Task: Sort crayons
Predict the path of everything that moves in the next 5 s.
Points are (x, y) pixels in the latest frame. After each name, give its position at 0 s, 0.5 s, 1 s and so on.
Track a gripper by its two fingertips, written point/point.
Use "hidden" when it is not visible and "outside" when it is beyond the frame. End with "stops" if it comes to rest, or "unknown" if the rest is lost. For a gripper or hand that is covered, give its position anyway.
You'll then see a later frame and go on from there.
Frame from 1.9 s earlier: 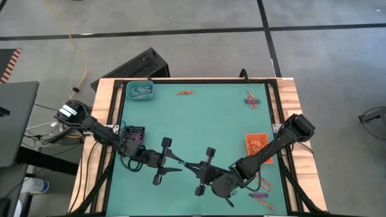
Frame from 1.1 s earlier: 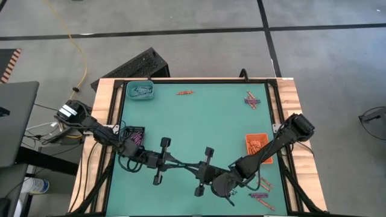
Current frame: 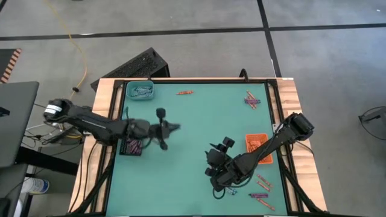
teal crayon: (179, 127) (157, 105) (148, 92) hidden hidden (142, 91) stops
orange crayon: (265, 204) (265, 204) (265, 204) (265, 204) hidden hidden hidden hidden hidden hidden (249, 188)
robot's left gripper: (181, 126)/(181, 126) (155, 94)/(155, 94) (144, 86)/(144, 87) (142, 85)/(143, 90) (152, 86)/(155, 92) (168, 111)/(170, 118) (178, 134)/(178, 141) (181, 138)/(180, 145) (181, 138)/(181, 145) (181, 142)/(181, 149) (181, 148)/(179, 155)
robot's right gripper: (206, 151)/(210, 144) (212, 149)/(216, 143) (213, 151)/(217, 145) (217, 158)/(221, 152) (238, 181)/(240, 174) (263, 206)/(266, 199) (268, 210)/(272, 203) (264, 210)/(265, 207) (264, 210)/(264, 210) (255, 211)/(255, 211) (250, 183)/(250, 183)

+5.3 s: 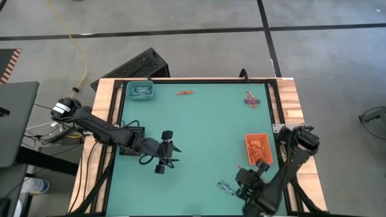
orange crayon: (246, 172) hidden (254, 148) (254, 148) (254, 148) hidden (256, 149) stops
robot's left gripper: (181, 152)/(180, 159) (185, 162)/(182, 169) (189, 170)/(186, 177) (187, 177)/(184, 184) stops
robot's right gripper: (245, 170)/(245, 170) (249, 151)/(249, 151) (258, 149)/(258, 149) (261, 150)/(261, 150) (260, 152)/(261, 151) (256, 150)/(258, 148) (253, 165)/(255, 162) (266, 187)/(268, 184) (267, 184)/(269, 182) stops

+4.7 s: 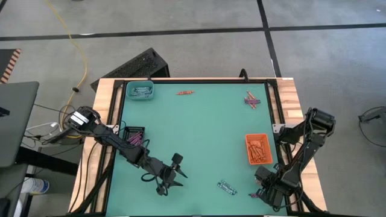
robot's right gripper: (266, 184)/(267, 182) (267, 181)/(267, 181) (265, 176)/(265, 176) (261, 155)/(261, 155) (258, 148)/(258, 147) (261, 148)/(261, 148) (261, 149)/(263, 148) (259, 153)/(262, 151) (259, 184)/(261, 181) (265, 193)/(267, 190) (264, 189)/(266, 186)

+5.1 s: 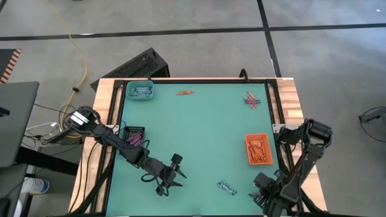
robot's left gripper: (187, 178)/(183, 185) (187, 178)/(183, 185) (187, 178)/(183, 185) (187, 178)/(183, 185) (187, 178)/(183, 185) (187, 178)/(183, 185) (186, 178)/(182, 185) (186, 177)/(183, 184) (187, 177)/(184, 185) (197, 173)/(194, 180) (215, 175)/(212, 182)
robot's right gripper: (264, 188)/(267, 185) (262, 189)/(264, 188) (263, 187)/(263, 187) (258, 182)/(258, 182) (252, 173)/(252, 173) (257, 153)/(257, 153) (257, 148)/(257, 148) (259, 149)/(260, 148) (258, 149)/(260, 148) (250, 148)/(252, 146) (243, 169)/(244, 166)

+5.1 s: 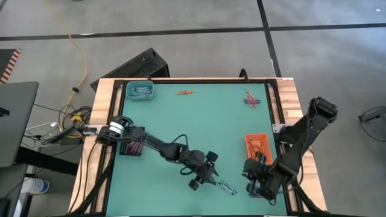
teal crayon: (229, 186) (229, 186) (229, 186) (229, 186) (228, 186) (229, 181) (229, 176) (229, 171) (229, 169) hidden hidden
robot's left gripper: (218, 176)/(215, 182) (226, 177)/(223, 183) (226, 175)/(223, 181) (225, 175)/(222, 181) (226, 174)/(223, 180) (227, 171)/(224, 177) (230, 167)/(226, 173) (229, 164)/(226, 170) (224, 161)/(221, 167) (220, 166)/(220, 166) (218, 161)/(218, 161)
robot's right gripper: (242, 175)/(243, 172) (241, 189)/(241, 186) (241, 195)/(241, 192) (237, 196)/(237, 193) (237, 190)/(237, 188) (236, 186)/(237, 184) (237, 183)/(238, 181) (235, 178)/(235, 175) (230, 172)/(231, 170) stops

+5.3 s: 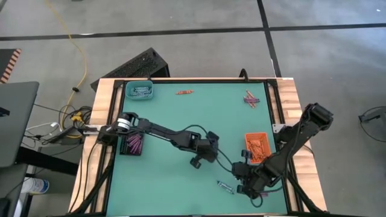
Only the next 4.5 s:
robot's left gripper: (212, 152)/(212, 152) (206, 147)/(206, 147) (212, 141)/(210, 146) (209, 145)/(209, 145) (200, 139)/(200, 139) (184, 122)/(184, 122) (158, 100)/(158, 100) (144, 91)/(144, 91) (141, 89)/(141, 92) (149, 89)/(151, 94)

